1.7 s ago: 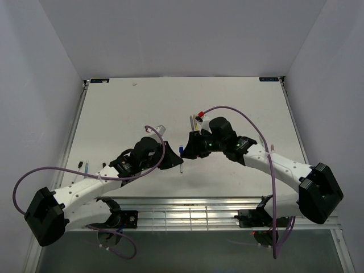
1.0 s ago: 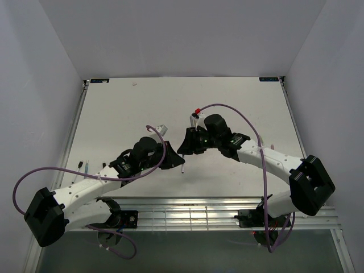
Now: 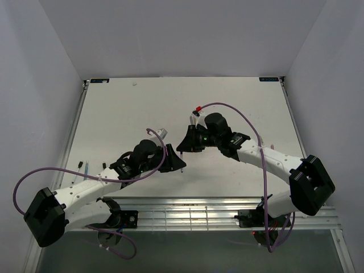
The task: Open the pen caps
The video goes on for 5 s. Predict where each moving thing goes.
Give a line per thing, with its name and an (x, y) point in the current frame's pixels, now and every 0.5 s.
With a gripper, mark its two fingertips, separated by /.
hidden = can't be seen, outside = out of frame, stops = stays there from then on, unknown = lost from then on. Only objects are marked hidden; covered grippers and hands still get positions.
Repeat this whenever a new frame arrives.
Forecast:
white pen with blue tip: (181, 162) (180, 166) (178, 171) hidden hidden hidden hidden hidden hidden hidden hidden
blue pen cap: hidden hidden (202, 104) (205, 112) (211, 124) (220, 137) (220, 131) (222, 136) (230, 142) (233, 151) (233, 151)
robot's left gripper: (180, 164)/(186, 164) (184, 164)/(185, 164) (184, 166)/(185, 166) (178, 173)/(179, 173) (187, 140)/(188, 140) (180, 120)/(180, 121) (173, 104)/(173, 106) (174, 116)/(174, 117) (176, 132)/(176, 133) (184, 133)/(183, 134) (187, 124)/(186, 124)
robot's right gripper: (177, 148)/(178, 148) (177, 148)/(178, 148) (182, 137)/(183, 137) (201, 103)/(203, 103) (208, 120)/(210, 120) (217, 133)/(218, 134) (218, 126)/(219, 127) (218, 135)/(219, 136) (227, 139)/(228, 139) (230, 148)/(232, 149) (230, 149)/(232, 149)

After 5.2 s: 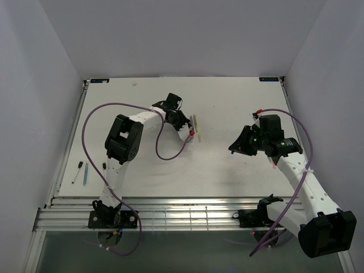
blue pen cap: (233, 151) (232, 151) (232, 153) (232, 153) (232, 154) (229, 152) (220, 143) (214, 138) (209, 135) (204, 132) (200, 133)
robot's left gripper: (186, 122)/(185, 123) (185, 122)/(184, 122) (184, 122)/(183, 123) (185, 121)/(182, 124) (189, 113)/(179, 124) (182, 111)/(173, 124) (186, 97)/(186, 115) (168, 103)/(179, 118) (158, 109)/(175, 121) (176, 128)/(193, 136) (170, 137)/(185, 136)
robot's right gripper: (230, 148)/(232, 149) (230, 148)/(232, 148) (230, 150)/(231, 151) (230, 150)/(231, 151) (229, 151)/(231, 152) (227, 152)/(228, 153) (218, 143)/(219, 145) (206, 102)/(205, 104) (209, 124)/(208, 125) (202, 130)/(203, 131) (203, 137)/(205, 137)

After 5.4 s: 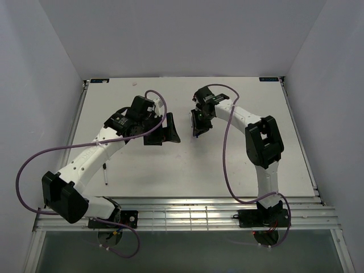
blue pen cap: (197, 135) (188, 136) (192, 138) (196, 139) stops
clear greenish pen cap: hidden (270, 160) (270, 160) (270, 160) (270, 160) hidden (270, 160) (270, 160) (270, 160) (264, 160) (260, 158)
clear purple pen cap: (192, 138) (192, 138) (197, 139) (201, 140) stops
clear yellow pen cap: (200, 138) (200, 138) (201, 138) (208, 138) stops
robot's left gripper: (163, 143)/(179, 140) (160, 146)/(177, 143) (158, 147)/(175, 144) (158, 151)/(175, 147) (157, 153)/(175, 148) (157, 151)/(175, 146) (159, 160)/(175, 156) (161, 159)/(176, 157) (160, 163)/(175, 160) (160, 164)/(175, 161) (161, 162)/(176, 158)
robot's right gripper: (195, 135)/(196, 135) (186, 137)/(187, 136) (191, 138)/(193, 138) (195, 139)/(197, 139) (193, 140)/(198, 139) (199, 113)/(206, 113) (258, 140)/(268, 144) (262, 139)/(268, 141) (263, 145)/(269, 146) (264, 148)/(266, 148) (260, 147)/(261, 147)

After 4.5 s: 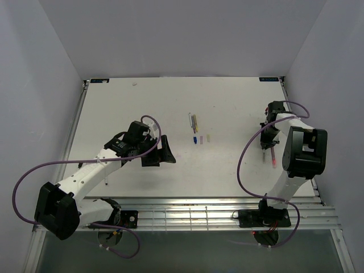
green highlighter pen: (263, 148) (260, 146) (215, 128) (197, 128) (187, 133) (184, 133) (183, 132) (183, 132) (182, 130) (177, 113) (181, 109)
clear greenish pen cap: (264, 160) (260, 158) (215, 141) (197, 141) (188, 146) hidden hidden hidden hidden hidden hidden
robot's left gripper: (160, 164)/(175, 161) (161, 162)/(176, 158) (173, 149)/(183, 145) (178, 147)/(188, 144) (182, 145)/(191, 142) (185, 146)/(191, 144) (185, 149)/(190, 148) (187, 149)/(188, 149) (186, 151)/(187, 150) (183, 163)/(183, 162) (173, 175)/(174, 174)
robot's right gripper: (264, 148)/(266, 148) (260, 147)/(261, 147) (218, 127)/(219, 127) (188, 125)/(188, 125) (183, 132)/(183, 132) (182, 133)/(183, 134) (182, 132)/(182, 132) (181, 132)/(183, 133) (179, 137)/(179, 137) (174, 115)/(174, 116) (176, 112)/(177, 112)

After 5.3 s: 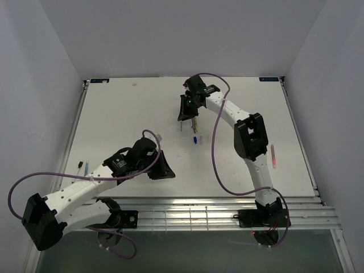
robot's left gripper: (173, 176)/(174, 175) (172, 177)/(173, 176) (172, 177)/(173, 177) (172, 178)/(174, 178) (178, 172)/(179, 172) (187, 148)/(188, 148) (192, 143)/(193, 142) (190, 145)/(195, 143) (181, 148)/(187, 147) (177, 158)/(183, 157) (179, 160)/(184, 160)
robot's right gripper: (180, 120)/(181, 120) (186, 125)/(187, 125) (186, 125)/(188, 125) (185, 124)/(189, 124) (188, 108)/(192, 108) (227, 129)/(232, 131) (229, 138)/(234, 140) (230, 141)/(235, 143) (245, 137)/(250, 140) (274, 152)/(282, 156) (273, 155)/(281, 159)

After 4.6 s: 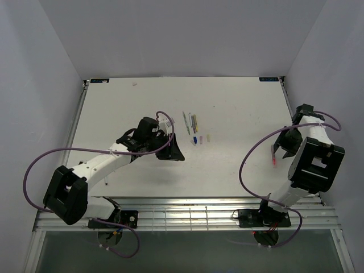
pink highlighter pen: (273, 155) (273, 155) (269, 149) (216, 121) (192, 128) (186, 129) (180, 130) (174, 111) (176, 116) (180, 127) (183, 125)
clear pink pen cap: (274, 165) (274, 165) (266, 159) (213, 131) (191, 139) hidden hidden hidden hidden hidden hidden
robot's left gripper: (179, 158)/(184, 158) (178, 161)/(183, 161) (176, 159)/(182, 158) (183, 149)/(189, 148) (186, 146)/(193, 144) (188, 146)/(192, 145) (187, 148)/(188, 147) (181, 172)/(182, 172) (173, 175)/(175, 175) stops
robot's right gripper: (275, 153)/(283, 157) (272, 156)/(280, 160) (268, 154)/(268, 154) (213, 124)/(214, 124) (188, 133)/(189, 133) (185, 136)/(185, 136) (182, 136)/(183, 136) (172, 105)/(172, 105) (175, 120)/(176, 120) (181, 131)/(181, 131) (184, 130)/(186, 130)

